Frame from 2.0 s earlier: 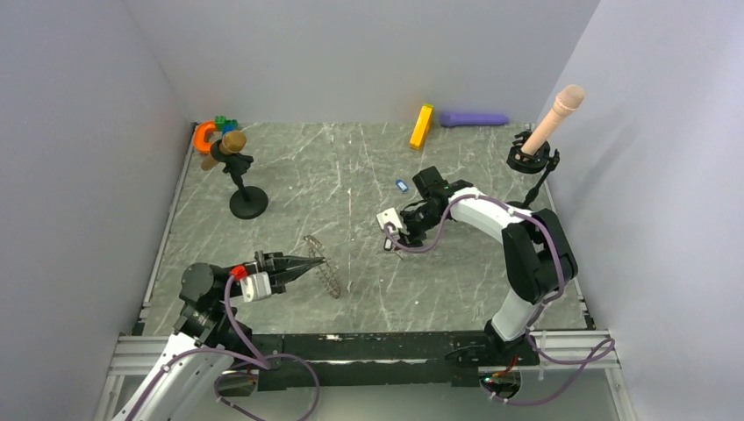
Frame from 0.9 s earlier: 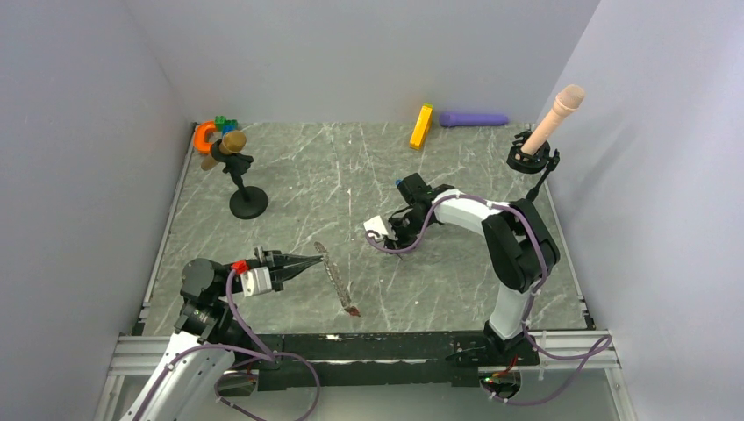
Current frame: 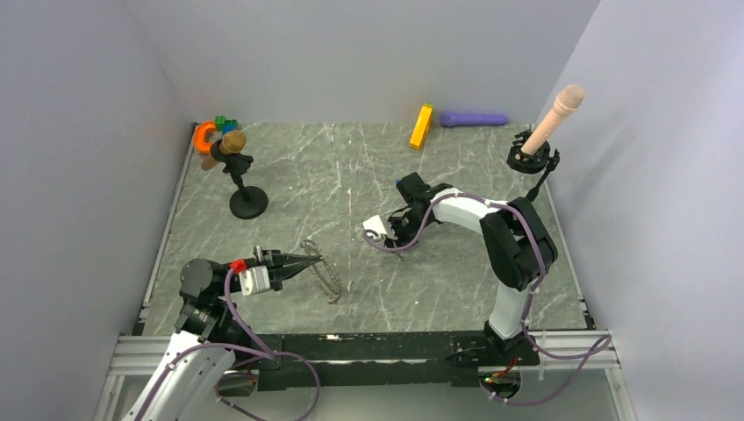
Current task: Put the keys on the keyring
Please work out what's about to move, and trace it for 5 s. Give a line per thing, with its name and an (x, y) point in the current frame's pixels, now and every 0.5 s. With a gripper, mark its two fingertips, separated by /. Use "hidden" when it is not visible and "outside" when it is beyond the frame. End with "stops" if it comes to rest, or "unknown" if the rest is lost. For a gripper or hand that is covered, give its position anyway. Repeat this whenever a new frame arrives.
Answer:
large metal keyring: (323, 270) (326, 273) (328, 272) (326, 266) (325, 267) (328, 265) (333, 262) (338, 261) (339, 259) (343, 260) (344, 267)
key with black tag: (395, 251) (395, 251) (395, 251) (383, 247) (380, 222) (383, 218) (378, 227) (365, 239) (354, 247) stops
robot's left gripper: (321, 257)/(321, 257) (320, 256)/(320, 256) (320, 256)/(320, 256) (320, 256)/(320, 256) (322, 252)/(322, 252) (321, 242)/(321, 242) (334, 234)/(334, 234) (336, 245)/(336, 245) stops
robot's right gripper: (391, 250)/(388, 245) (391, 251)/(389, 246) (390, 250)/(389, 247) (389, 248)/(389, 248) (384, 214)/(384, 214) (384, 210)/(384, 210) (375, 218)/(375, 218) (361, 233)/(361, 233) (354, 240)/(354, 240) (350, 241)/(350, 241) (348, 241)/(348, 241)

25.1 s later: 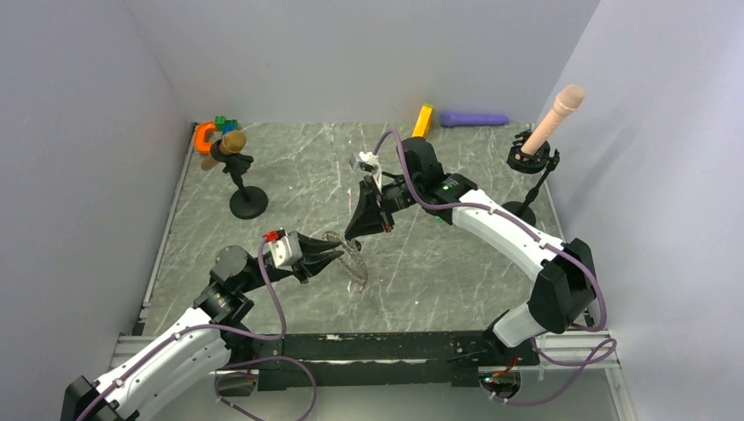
robot's left gripper: (341, 244)/(343, 250) (340, 241)/(342, 247) (342, 241)/(345, 247) (344, 243)/(344, 244) (341, 239)/(341, 239) (334, 235)/(337, 241) (336, 240)/(340, 249) (342, 238)/(344, 242) (342, 238)/(342, 238) stops

